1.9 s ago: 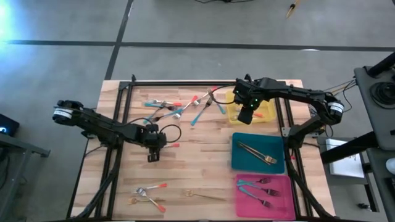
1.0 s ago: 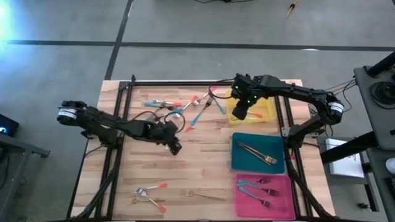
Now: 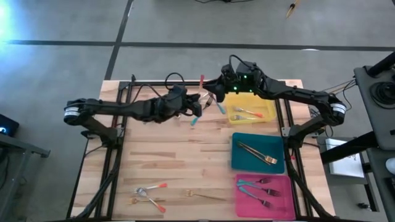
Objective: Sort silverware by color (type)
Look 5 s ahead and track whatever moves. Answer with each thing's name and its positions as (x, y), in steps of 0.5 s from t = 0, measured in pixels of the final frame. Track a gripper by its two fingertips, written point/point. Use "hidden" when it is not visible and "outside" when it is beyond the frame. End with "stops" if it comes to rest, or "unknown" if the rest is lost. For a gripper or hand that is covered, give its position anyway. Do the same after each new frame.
silver fork with orange handle: (199, 93) (201, 89) (200, 89) (200, 89) (201, 89) (203, 89) (203, 89) (203, 88) stops
robot's left gripper: (200, 94)/(200, 94) (201, 89)/(201, 89) (200, 90)/(200, 90) (201, 90)/(201, 90) (203, 91)/(203, 91) (204, 90)/(204, 90) (204, 90)/(204, 90) (204, 90)/(204, 90) (204, 89)/(204, 89) stops
robot's right gripper: (203, 85)/(205, 83) (204, 85)/(206, 83) (204, 86)/(205, 84) (203, 85)/(205, 82) (203, 81)/(204, 79) (203, 80)/(205, 78) (203, 79)/(205, 77) (205, 80)/(208, 76) (204, 79)/(206, 76) stops

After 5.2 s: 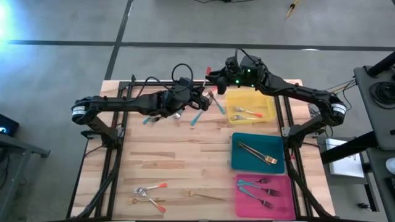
silver fork with orange handle: (204, 85) (204, 84) (206, 82) (207, 82) (208, 81) (208, 80) (228, 82) (246, 93) (246, 105) (238, 108) (238, 108)
robot's left gripper: (204, 86)/(204, 86) (203, 85)/(203, 85) (206, 83)/(206, 83) (208, 83)/(208, 83) (208, 82)/(208, 82) (208, 81)/(208, 81) (207, 77)/(209, 78) (196, 79)/(200, 82) (191, 83)/(195, 86) (174, 99)/(177, 102) (151, 130)/(153, 134)
robot's right gripper: (206, 75)/(208, 73) (214, 74)/(217, 69) (211, 72)/(213, 70) (210, 69)/(212, 66) (208, 67)/(209, 66) (209, 64)/(209, 64) (219, 61)/(219, 61) (246, 93)/(246, 93) (243, 97)/(243, 97) (241, 96)/(241, 95) (234, 97)/(234, 96)

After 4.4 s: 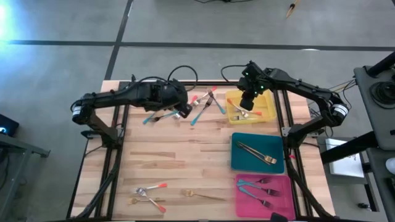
robot's left gripper: (179, 95)/(183, 98) (155, 120)/(158, 124) (152, 177)/(150, 182) (145, 194)/(142, 198) (151, 197)/(149, 202) (152, 199)/(151, 200) (151, 201)/(151, 201) (152, 206)/(152, 206) (151, 202)/(151, 202) (152, 203)/(151, 204) (153, 206)/(152, 209)
robot's right gripper: (242, 96)/(242, 96) (236, 93)/(236, 92) (225, 112)/(226, 111) (223, 122)/(224, 121) (224, 118)/(225, 116) stops

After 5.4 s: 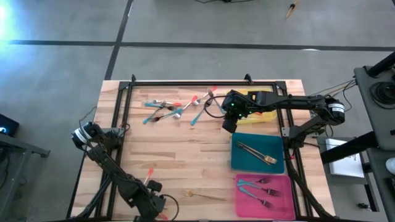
silver fork with orange handle: (154, 208) (154, 210) (154, 208) (166, 187) (178, 165) (188, 142) (191, 117) (194, 101) (196, 99) stops
silver fork with orange handle: (144, 183) (144, 183) (144, 183) (142, 188) (139, 193) (136, 197) stops
robot's left gripper: (154, 210)/(153, 212) (155, 210)/(153, 213) (154, 207)/(153, 209) (150, 214)/(150, 214) (164, 186)/(164, 186) (194, 139)/(194, 139) (203, 116)/(203, 116) (196, 102)/(196, 102) stops
robot's right gripper: (224, 118)/(225, 115) (223, 118)/(225, 115) (223, 118)/(225, 115) (223, 118)/(225, 115) (223, 107)/(225, 104) (221, 101)/(222, 98) (209, 93)/(209, 89) (206, 89)/(205, 85) (202, 92)/(201, 88) (201, 93)/(199, 89) (200, 95)/(198, 90)

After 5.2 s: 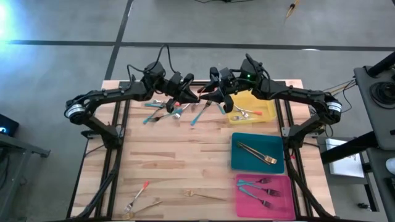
silver fork with orange handle: (198, 99) (199, 100) (214, 99) (228, 99) (240, 101) stops
robot's left gripper: (199, 101)/(199, 101) (199, 101)/(199, 101) (201, 99)/(200, 100) (200, 99)/(198, 102) (200, 103)/(198, 106) (179, 133)/(177, 133) (151, 164)/(151, 168) (148, 188)/(150, 190) (137, 202)/(140, 204) (141, 199)/(144, 201) (141, 196)/(144, 198)
robot's right gripper: (200, 96)/(198, 91) (199, 91)/(199, 91) (199, 91)/(199, 91) (226, 90)/(226, 90) (239, 96)/(239, 95) (244, 100)/(244, 98) (242, 104)/(242, 102) (241, 103)/(241, 102) (239, 105)/(240, 104) (237, 110)/(238, 109) (237, 111)/(238, 110)

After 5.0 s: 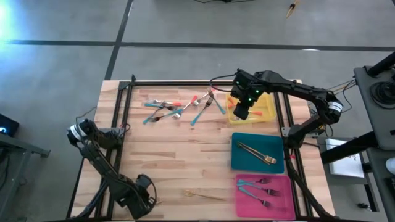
silver fork with orange handle: (136, 197) (136, 197) (136, 198) (136, 198) (136, 199) (136, 200) hidden (159, 161) (168, 136) (184, 107) (186, 100)
robot's left gripper: (141, 196)/(144, 198) (136, 195)/(138, 197) (135, 199)/(138, 201) (135, 201)/(138, 203) (134, 198)/(137, 200) (132, 202)/(135, 203) (134, 201)/(134, 201) (148, 181)/(148, 181) (167, 135)/(167, 135) (186, 107)/(186, 107) (189, 99)/(189, 99)
robot's right gripper: (237, 111)/(238, 110) (237, 111)/(237, 110) (237, 111)/(237, 109) (237, 112)/(237, 110) (236, 111)/(237, 110) (235, 111)/(236, 109) (235, 111)/(236, 109) (229, 106)/(230, 105) (208, 97)/(208, 96) (205, 93)/(206, 91) (201, 86)/(203, 82)

